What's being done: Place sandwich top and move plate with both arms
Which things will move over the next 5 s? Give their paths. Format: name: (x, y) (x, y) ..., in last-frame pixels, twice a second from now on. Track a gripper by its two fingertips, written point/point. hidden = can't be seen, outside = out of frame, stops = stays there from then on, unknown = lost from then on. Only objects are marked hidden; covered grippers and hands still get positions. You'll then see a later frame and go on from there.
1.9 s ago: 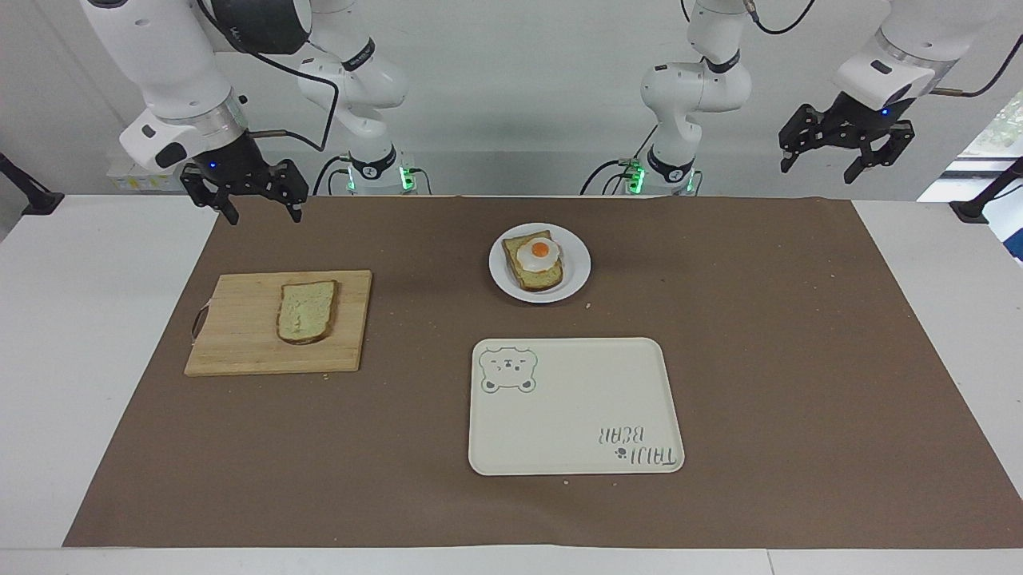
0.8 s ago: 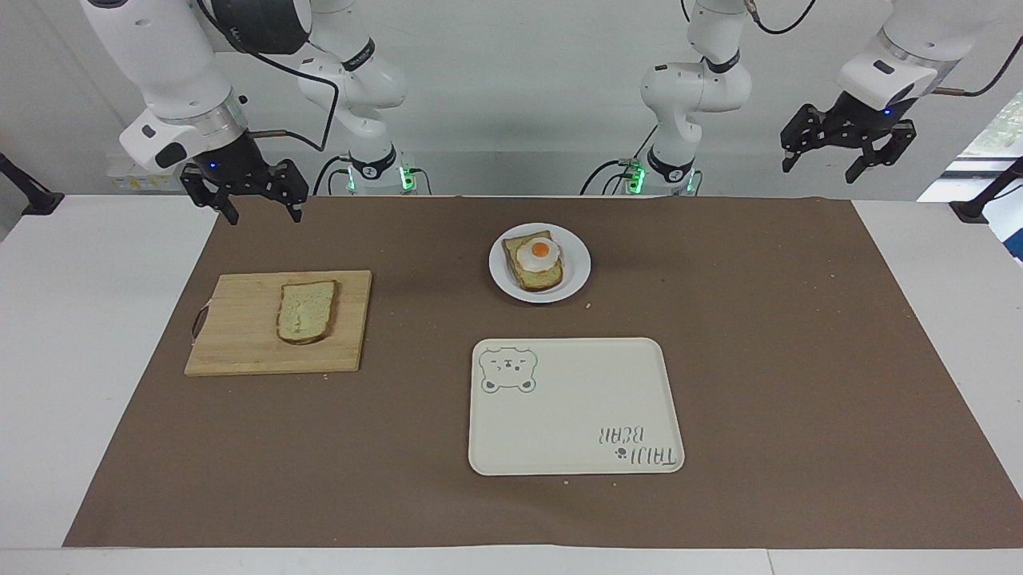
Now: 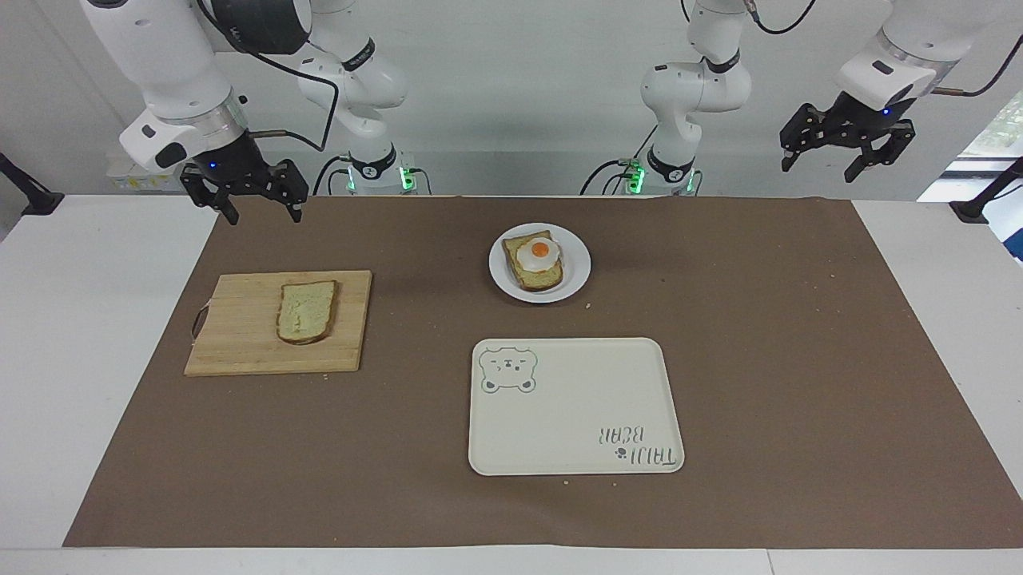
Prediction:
robot's left gripper: (788, 167)/(846, 176) (787, 165)/(845, 175) (787, 165)/(845, 174) (787, 164)/(845, 174) (787, 164)/(845, 174) (787, 164)/(845, 174) (785, 162)/(843, 171) (785, 162)/(843, 171) (782, 161)/(840, 172) (763, 159)/(819, 173) (730, 146)/(778, 167)
robot's right gripper: (237, 219)/(296, 217) (237, 219)/(296, 217) (237, 219)/(296, 217) (237, 219)/(296, 217) (222, 236)/(281, 232) (237, 274)/(289, 269) (239, 297)/(286, 289) (253, 316)/(294, 309) (273, 318)/(294, 314) (282, 313)/(289, 312) (291, 302)/(295, 301)

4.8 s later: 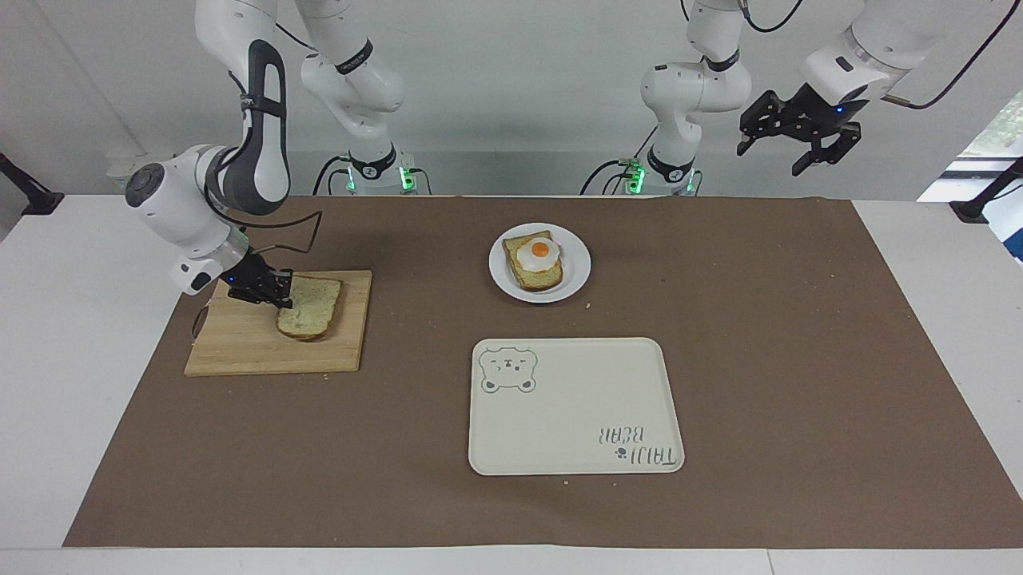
plain bread slice: (310, 307) (339, 291) (415, 283) (478, 269) (535, 255) stops
robot's left gripper: (744, 152)/(795, 170) (710, 153)/(753, 177) (693, 167)/(732, 190) (736, 174)/(785, 189) (779, 170)/(837, 180) (786, 167)/(846, 177) (786, 167)/(846, 176) (779, 165)/(838, 176) (732, 170)/(780, 190) (675, 189)/(708, 212) (638, 209)/(663, 231)
robot's right gripper: (284, 307)/(288, 306) (312, 294)/(316, 293) (391, 289)/(395, 286) (470, 283)/(473, 281) (511, 262)/(514, 260) (519, 262)/(525, 257) (484, 273)/(517, 252) (431, 285)/(472, 263) (336, 289)/(387, 271) (238, 261)/(296, 261) (240, 215)/(295, 220)

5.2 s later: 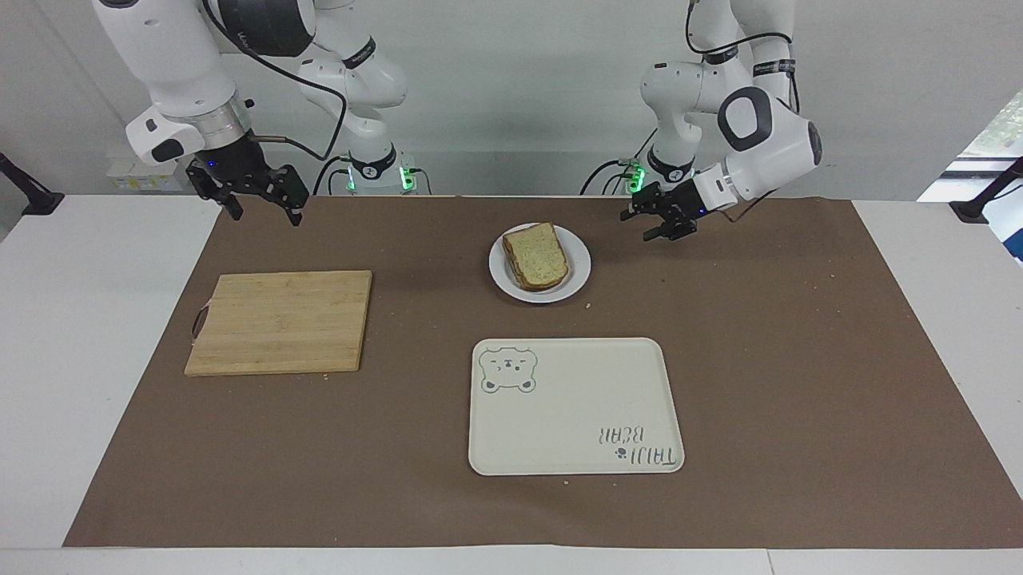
plain bread slice: (537, 254) (537, 254) (537, 254) (537, 254) (533, 251) (535, 252) (561, 267) (589, 294) (600, 358) (586, 385) (569, 384)
round white plate: (540, 264) (540, 264) (540, 264) (540, 264) (536, 261) (539, 262) (567, 277) (595, 305) (605, 370) (592, 396) (575, 395)
bread slice with fried egg: (534, 260) (534, 260) (534, 260) (534, 260) (531, 259) (534, 260) (559, 275) (585, 302) (596, 365) (582, 391) (565, 391)
robot's left gripper: (623, 217)/(645, 237) (589, 236)/(604, 249) (576, 252)/(591, 263) (567, 248)/(580, 259) (570, 253)/(573, 254) (572, 252)/(573, 253) (606, 259)/(607, 260) (632, 284)/(632, 285) (645, 345)/(645, 346) (622, 368)/(622, 368) (606, 365)/(607, 366)

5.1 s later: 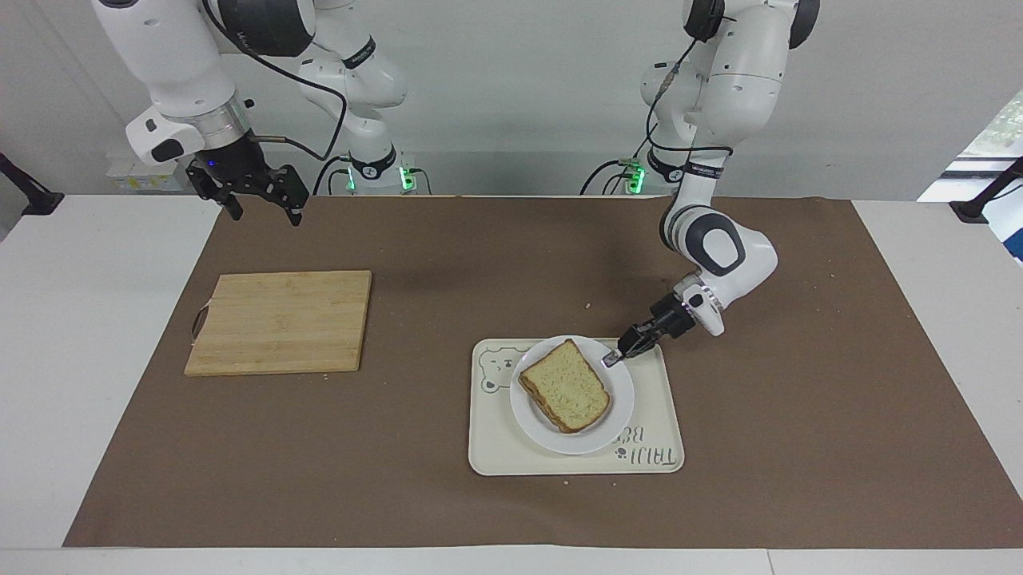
robot's left gripper: (606, 365)/(606, 365) (610, 367)/(616, 370) (627, 365)/(644, 374) (636, 356)/(663, 371) (666, 356)/(700, 371) (715, 325)/(759, 343) (775, 247)/(834, 263) (785, 196)/(846, 203) (809, 176)/(874, 182) (789, 196)/(847, 201) (792, 201)/(848, 205)

